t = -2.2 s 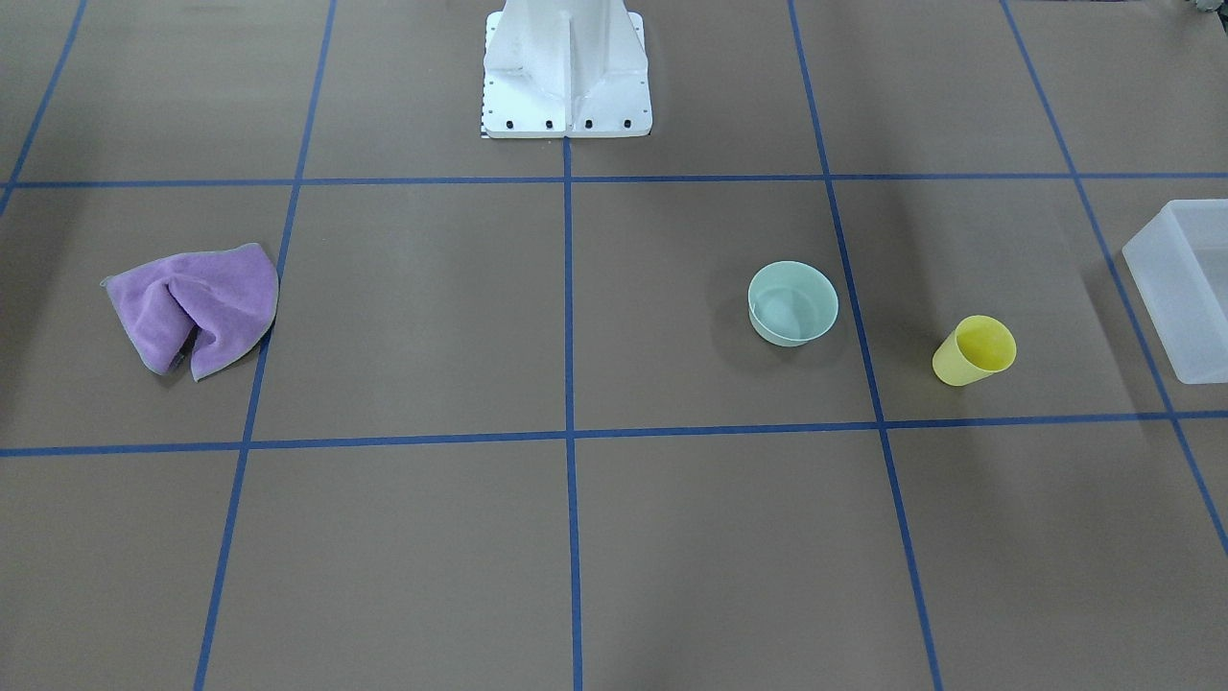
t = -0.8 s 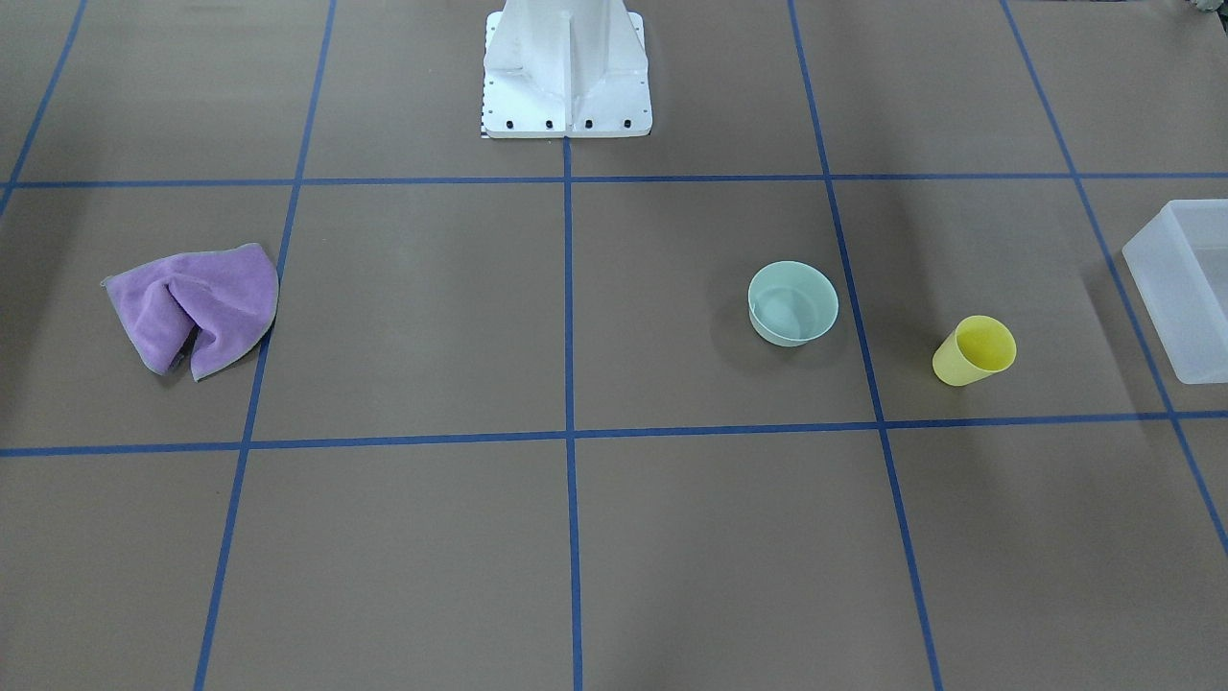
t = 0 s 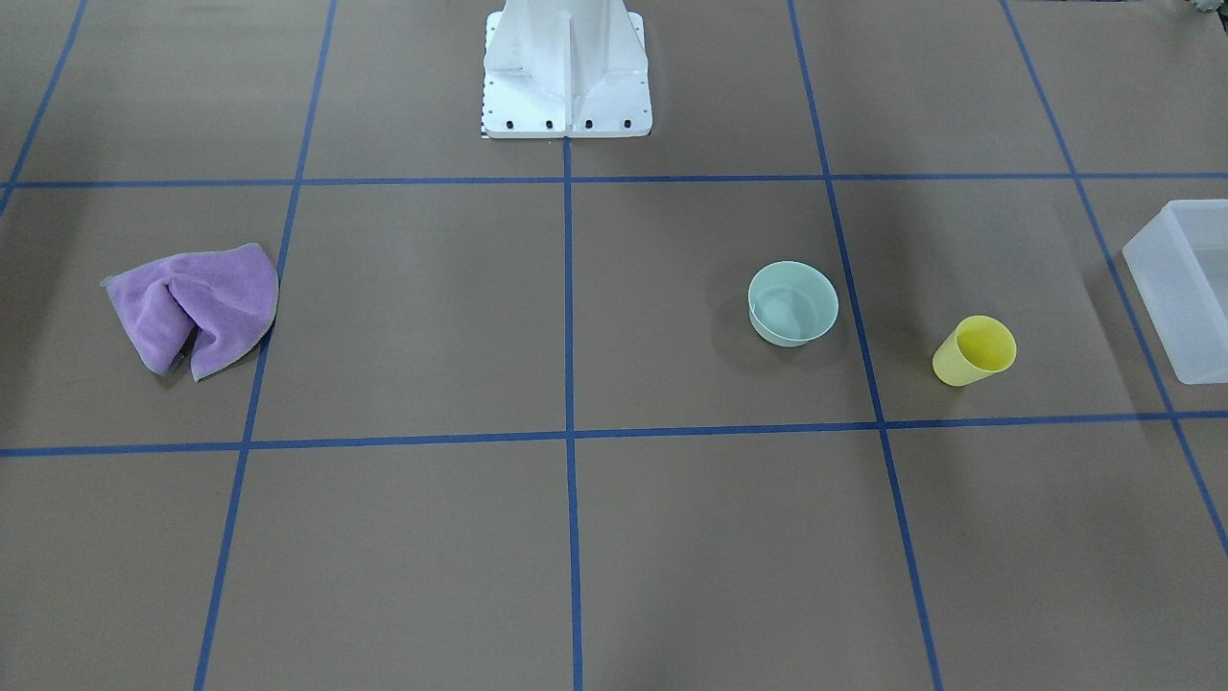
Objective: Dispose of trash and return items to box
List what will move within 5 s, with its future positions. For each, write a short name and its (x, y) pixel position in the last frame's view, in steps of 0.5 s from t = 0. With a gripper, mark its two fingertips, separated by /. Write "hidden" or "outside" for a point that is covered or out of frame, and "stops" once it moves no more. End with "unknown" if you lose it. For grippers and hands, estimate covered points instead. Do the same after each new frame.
yellow cup: (975, 351) (975, 351) (975, 351) (975, 351) (975, 351) (1060, 335) (1152, 318) (1224, 305) hidden hidden hidden
robot's left gripper: outside outside/(1202, 332) (1135, 346)/(1073, 351) (1064, 349)/(1006, 356) (1037, 345)/(984, 349) (998, 340)/(996, 340) (1108, 307)/(1106, 307) outside outside outside outside

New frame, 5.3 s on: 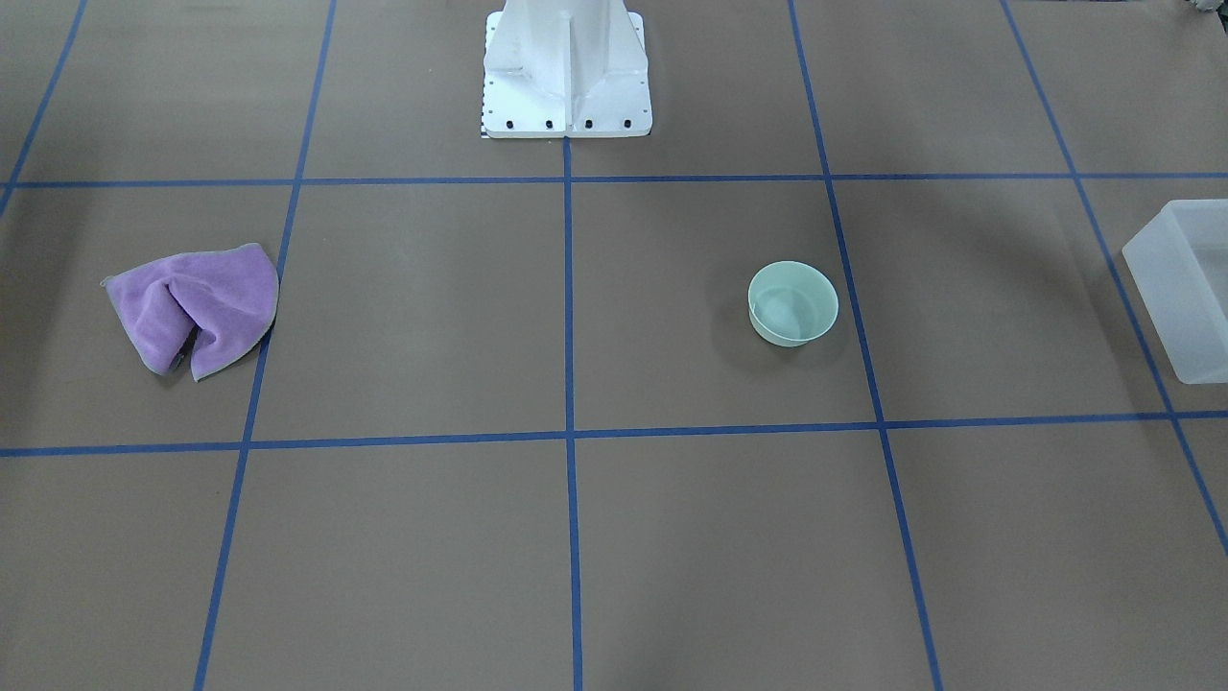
mint green bowl: (792, 303) (792, 303) (792, 303) (792, 303) (792, 303) (792, 303) (792, 303) (783, 302) (822, 291) (939, 264) (1055, 238)
robot's left gripper: outside outside outside outside (1197, 221)/(1130, 230) (984, 251)/(926, 264) (867, 297)/(815, 309) (833, 307)/(798, 314) (810, 288)/(809, 288) (867, 258)/(866, 258) (1070, 223)/(1069, 223)

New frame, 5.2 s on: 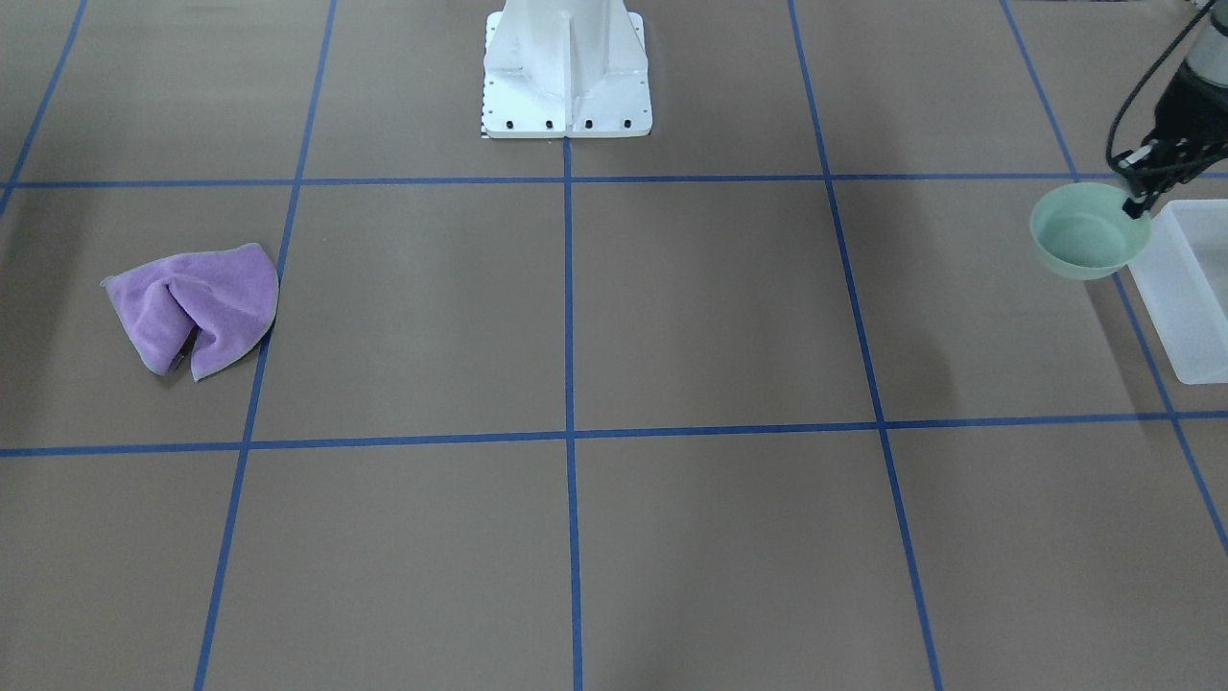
mint green bowl: (1090, 230) (1214, 253) hidden hidden hidden hidden (1221, 288) stops
robot's left gripper: (1128, 216)/(1127, 216) outside outside outside outside outside outside outside outside outside outside

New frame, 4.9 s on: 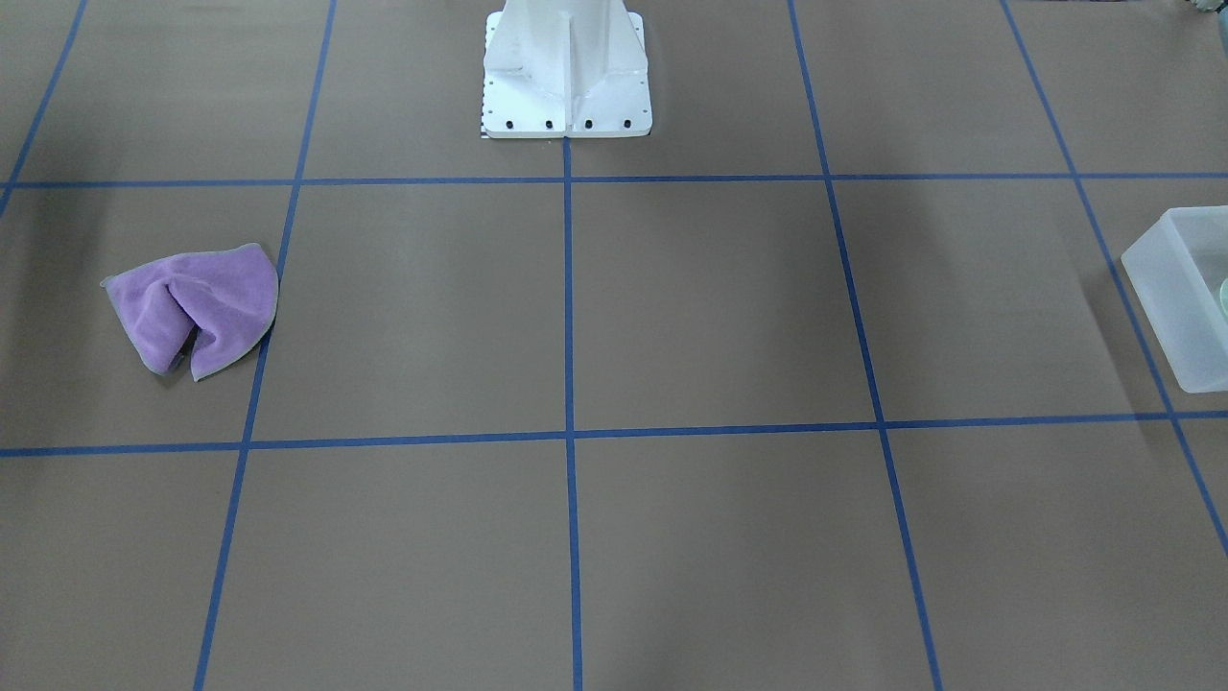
robot's left gripper: outside outside outside outside outside outside outside outside outside outside outside/(1226, 291)
robot's right gripper: outside (62, 298)/outside (148, 306)/(80, 315) (204, 297)/(137, 308) (234, 304)/(200, 311) (194, 308)/(191, 308) (37, 283)/(34, 284) outside outside outside outside

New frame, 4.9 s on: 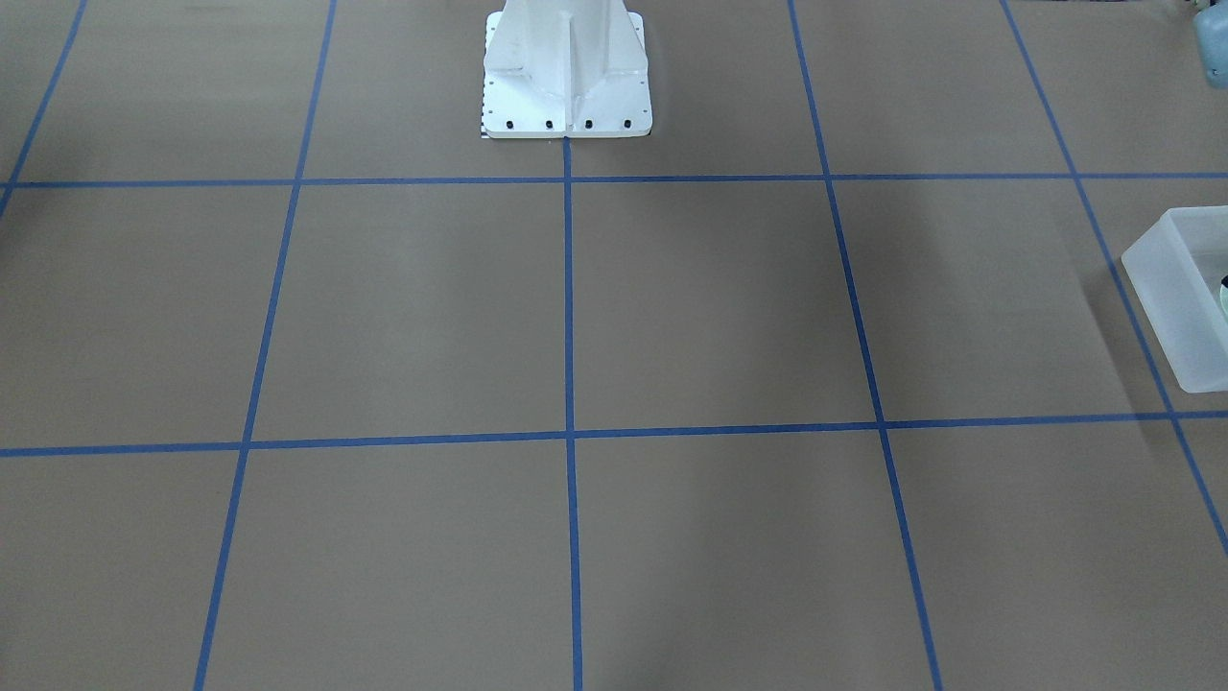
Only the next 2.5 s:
robot's left gripper: outside outside/(1223, 292) outside/(1222, 291) outside/(1213, 272) outside outside

